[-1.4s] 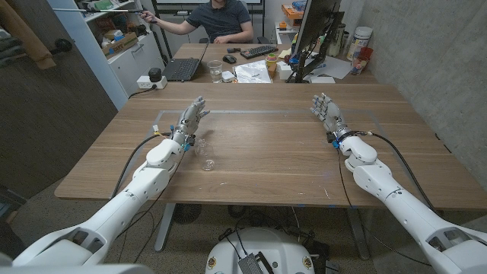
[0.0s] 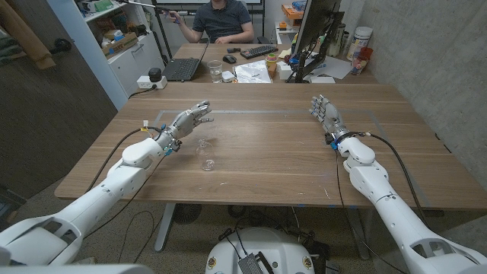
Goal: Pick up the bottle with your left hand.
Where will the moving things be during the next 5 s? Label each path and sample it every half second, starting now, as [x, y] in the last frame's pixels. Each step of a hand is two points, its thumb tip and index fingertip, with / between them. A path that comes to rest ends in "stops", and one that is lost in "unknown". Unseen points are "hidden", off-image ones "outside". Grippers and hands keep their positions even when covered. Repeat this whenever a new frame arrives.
clear plastic bottle: [205, 155] [205, 155] [205, 155] [205, 155] [205, 155] [205, 154] [203, 153] [202, 152] [201, 151] [202, 147] [201, 141]
left robot hand: [213, 119]/[208, 101] [218, 126]/[217, 109] [221, 132]/[221, 116] [222, 138]/[223, 123] [214, 150]/[221, 129] [212, 157]/[219, 129] [212, 157]/[217, 125] [211, 156]/[216, 135] [210, 154]/[215, 135] [210, 151]/[217, 132] [210, 147]/[218, 127]
right robot hand: [310, 111]/[320, 95] [309, 111]/[319, 96] [308, 112]/[317, 96] [305, 113]/[313, 96] [301, 113]/[309, 96] [299, 113]/[307, 96] stops

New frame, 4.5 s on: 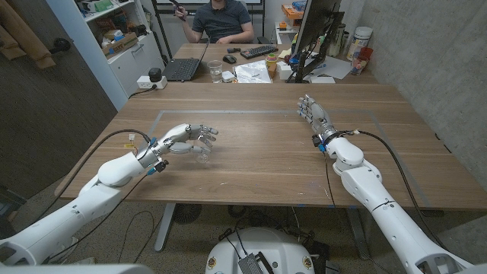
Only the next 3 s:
clear plastic bottle: [202, 147] [201, 141] [201, 135] [200, 128] [200, 123] [200, 119] [200, 118]
left robot hand: [210, 151]/[217, 132] [210, 147]/[218, 127] [210, 142]/[218, 121] [209, 136]/[217, 114] [209, 131]/[217, 107] [209, 128]/[218, 104] [210, 126]/[218, 103]

